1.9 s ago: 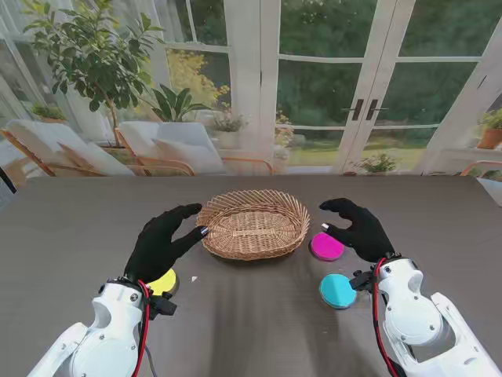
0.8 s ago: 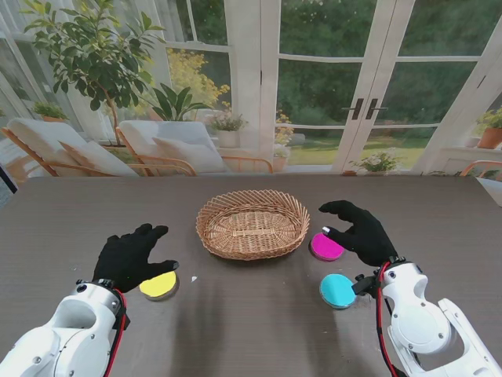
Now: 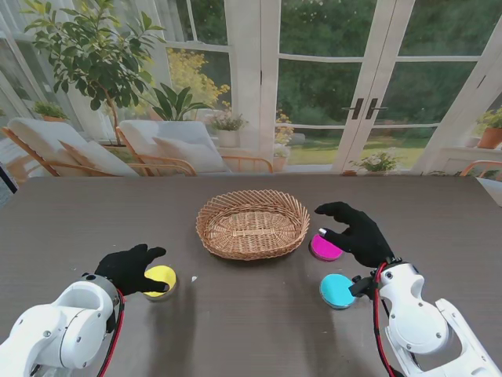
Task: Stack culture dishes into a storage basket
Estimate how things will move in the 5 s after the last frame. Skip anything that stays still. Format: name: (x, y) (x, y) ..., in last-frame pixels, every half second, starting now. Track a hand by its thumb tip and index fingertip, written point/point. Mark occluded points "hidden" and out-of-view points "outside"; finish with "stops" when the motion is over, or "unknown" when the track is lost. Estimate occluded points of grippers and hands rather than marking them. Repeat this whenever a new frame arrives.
yellow-lidded culture dish: (159, 284) (159, 284) (159, 284) (159, 284) (159, 284) (159, 282) (159, 280) (160, 278) (160, 275) (161, 273) (156, 275)
left robot hand: (168, 287)/(166, 251) (162, 296)/(162, 260) (164, 296)/(165, 260) (166, 294)/(166, 259) (167, 294)/(169, 260) (169, 296)/(171, 261) (169, 295)/(174, 260) (170, 293)/(176, 259) (171, 290)/(178, 257) (172, 288)/(179, 255) (167, 291)/(177, 259)
right robot hand: (319, 230)/(315, 210) (317, 232)/(312, 212) (316, 232)/(311, 213) (316, 233)/(311, 213) (316, 234)/(311, 214) (315, 237)/(310, 215) (314, 240)/(310, 218) (313, 242)/(309, 218) (312, 244)/(309, 219) stops

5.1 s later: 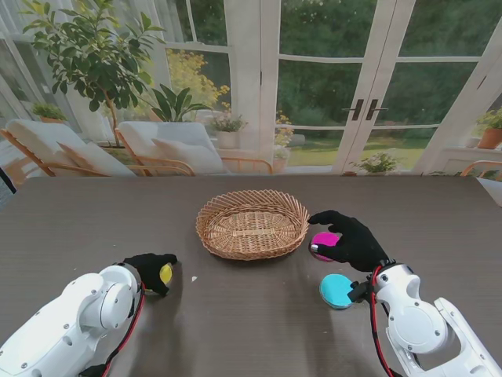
yellow-lidded culture dish: (155, 276) (152, 279) (171, 277) (197, 282) (227, 288) (248, 290) (256, 292) (259, 295) (258, 297) stops
left robot hand: (166, 292)/(177, 260) (161, 293)/(172, 266) (179, 295)/(191, 266) (203, 300)/(218, 272) (232, 307)/(250, 279) (253, 308)/(271, 282) (259, 311)/(279, 285) (262, 312)/(282, 287) (263, 314)/(280, 289) (263, 313)/(279, 288) (264, 310)/(278, 284)

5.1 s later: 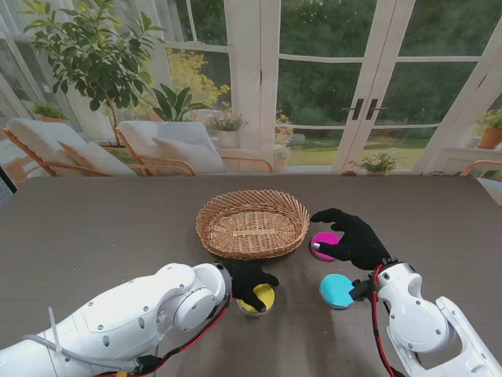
left robot hand: (264, 309)/(278, 284) (267, 301)/(281, 276) (266, 259)/(272, 237) (250, 232)/(252, 205) (237, 222)/(236, 188) (230, 229)/(228, 196) (227, 231)/(224, 199) (224, 232)/(220, 201) stops
right robot hand: (314, 245)/(311, 219) (314, 245)/(311, 218) (314, 244)/(311, 218) (312, 245)/(309, 218) (308, 247)/(307, 219) (312, 247)/(313, 214) (313, 252)/(315, 218) (315, 257)/(317, 223) (316, 261)/(318, 227) stops

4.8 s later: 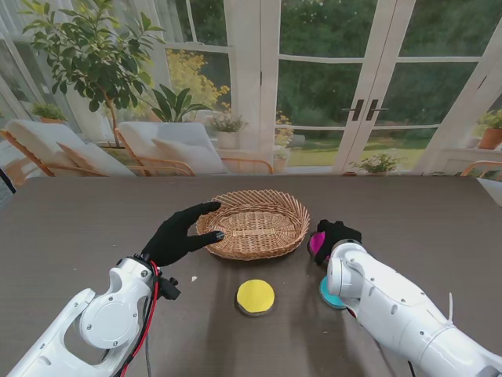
magenta-lidded culture dish: (325, 247) (326, 245) (327, 244) (321, 248) (305, 258) (288, 268) (269, 282) (257, 293) stops
right robot hand: (317, 263)/(318, 229) (319, 262)/(319, 228) (322, 261)/(320, 227) (317, 265)/(313, 231) (302, 277)/(294, 240) (286, 289)/(276, 249) (268, 304)/(255, 263) (256, 314)/(243, 277) (251, 317)/(238, 285) stops

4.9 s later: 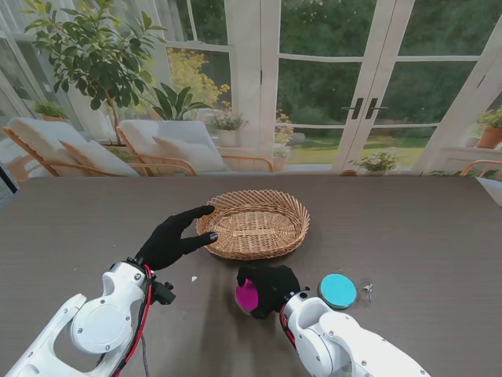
right robot hand: (252, 314)/(240, 283) (256, 316)/(241, 284) (256, 316)/(241, 282) (258, 316)/(243, 279) (275, 292)/(270, 257) (301, 278)/(301, 244) (317, 283)/(321, 248) (324, 290)/(330, 257) (323, 298)/(330, 265) (322, 304)/(328, 270) (323, 305)/(329, 270)

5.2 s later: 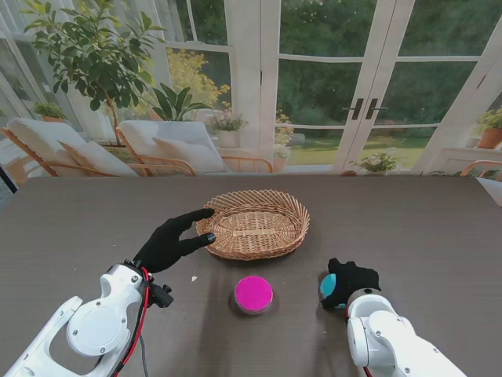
cyan-lidded culture dish: (338, 291) (340, 289) (332, 286) (302, 283) (270, 291) (260, 294) (256, 293) stops
right robot hand: (323, 306)/(329, 269) (327, 304)/(329, 269) (319, 301)/(319, 266) (291, 303)/(286, 264) (264, 314)/(252, 273) (255, 316)/(240, 276) (252, 314)/(236, 276) (251, 313)/(235, 275) (250, 313)/(235, 275) stops

